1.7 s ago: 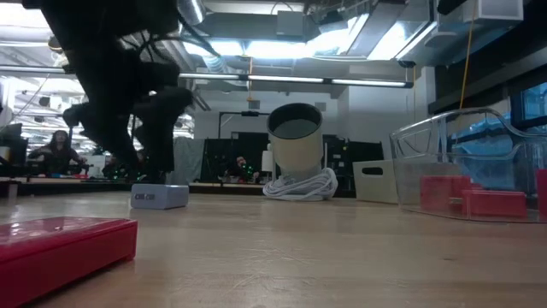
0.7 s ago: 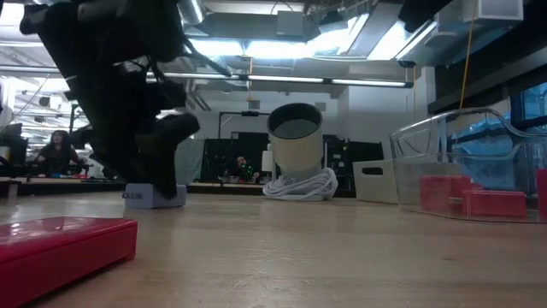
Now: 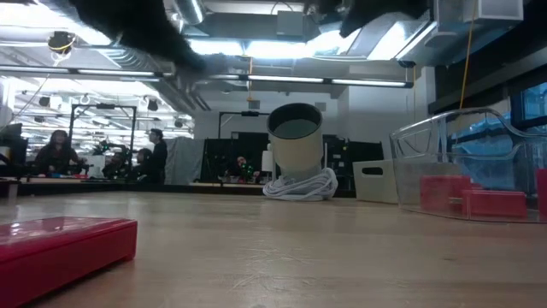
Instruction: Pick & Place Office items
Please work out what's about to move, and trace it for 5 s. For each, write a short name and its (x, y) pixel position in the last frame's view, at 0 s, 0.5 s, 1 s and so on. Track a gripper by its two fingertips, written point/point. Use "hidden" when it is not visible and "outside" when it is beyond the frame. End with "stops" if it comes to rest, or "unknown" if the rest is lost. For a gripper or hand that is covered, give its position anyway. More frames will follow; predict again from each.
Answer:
gray power bank: (201, 70) hidden hidden (244, 2) (281, 12) (444, 62) (494, 117) (506, 162) (503, 174) (510, 186) (520, 201)
red USB charger: (494, 204) (494, 204) (494, 204) (494, 204) (494, 204) (494, 204) (494, 204) (487, 204) (477, 204) (474, 204) (470, 204)
robot's left gripper: (203, 69)/(208, 71) outside/(230, 4) outside outside outside outside outside outside outside outside outside
robot's right gripper: (323, 15)/(343, 36) outside/(273, 16) outside/(262, 14) outside/(254, 0) outside/(268, 5) (444, 54)/(451, 57) (508, 122)/(516, 119) (497, 165)/(506, 163) (492, 171)/(501, 169) (484, 168)/(501, 165) (421, 88)/(436, 96)

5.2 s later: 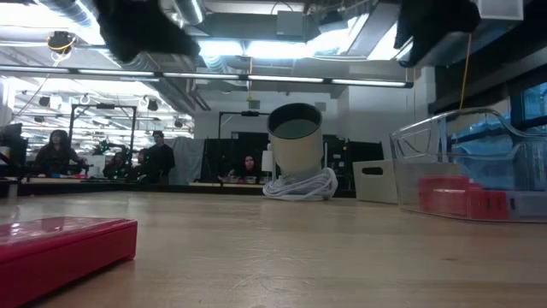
long red power bank: (50, 255) (50, 255) (50, 255) (50, 255) (51, 255) (50, 257) (20, 269) (5, 273) stops
robot's left gripper: (205, 50)/outside (180, 155)/(211, 96) (104, 181)/(150, 146) (92, 167)/(167, 120) (83, 251)/(161, 219) (117, 239)/(146, 237) outside (10, 275)/outside outside outside outside
robot's right gripper: (397, 52)/(413, 66) (391, 38)/(403, 56) (393, 38)/(403, 55) (394, 38)/(403, 55) (394, 38)/(402, 55) (392, 38)/(400, 54) (389, 35)/(398, 53) stops

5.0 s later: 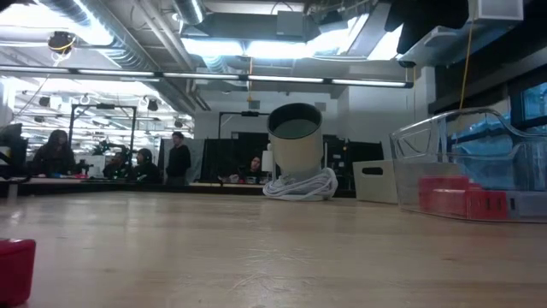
long red power bank: (3, 273) (3, 273) (68, 257) (97, 249) (125, 241) (145, 236) (153, 234) (155, 234) (155, 234) (180, 201) (259, 47)
robot's left gripper: outside outside outside (127, 97)/(85, 72) (142, 183)/(169, 164) (185, 201)/(228, 191) (195, 200)/(226, 202) (152, 186)/(183, 186) (153, 219)/(189, 227) (151, 232)/(176, 244) (242, 75)/(260, 66)
robot's right gripper: (388, 31)/(399, 53) (388, 31)/(399, 53) (386, 31)/(398, 52) (387, 31)/(399, 52) (388, 31)/(398, 52) (389, 32)/(397, 52) (388, 32)/(396, 52) (389, 32)/(397, 52) (388, 31)/(397, 52) (387, 30)/(396, 51) (374, 14)/(387, 43)

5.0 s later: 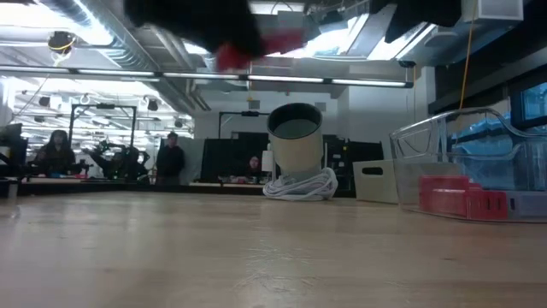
long red power bank: (259, 47) (267, 1) hidden hidden hidden (379, 94) hidden hidden hidden hidden hidden
robot's left gripper: (242, 75)/(260, 66) outside outside outside outside outside outside (191, 7)/outside (182, 13)/outside (157, 30)/(168, 12) outside
robot's right gripper: (374, 14)/(387, 43) outside outside outside outside (342, 53)/(346, 57) (383, 138)/(388, 138) (388, 167)/(393, 167) (384, 168)/(391, 168) (377, 166)/(393, 167) (365, 145)/(382, 147)

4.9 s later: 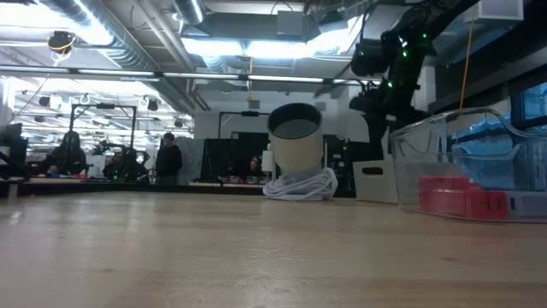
robot's right gripper: (372, 152)/(389, 154) (352, 131)/(367, 135) (349, 129)/(364, 135) (349, 129)/(365, 135) (349, 129)/(365, 135) (348, 128)/(363, 134) (348, 128)/(363, 134) (322, 110)/(336, 121) (272, 9)/(277, 26) outside outside

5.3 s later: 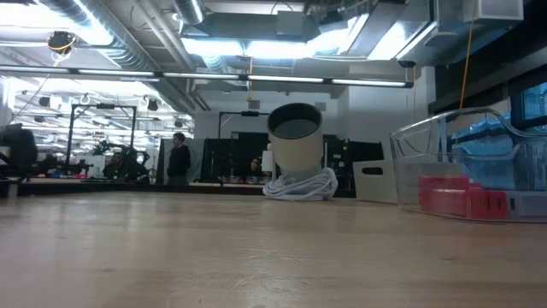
robot's left gripper: outside outside outside outside outside outside outside (217, 12)/(239, 4) (209, 27)/(233, 21) (204, 39)/(228, 33) (204, 40)/(228, 33)
robot's right gripper: outside outside outside outside outside outside (423, 54)/(429, 70) outside outside outside outside

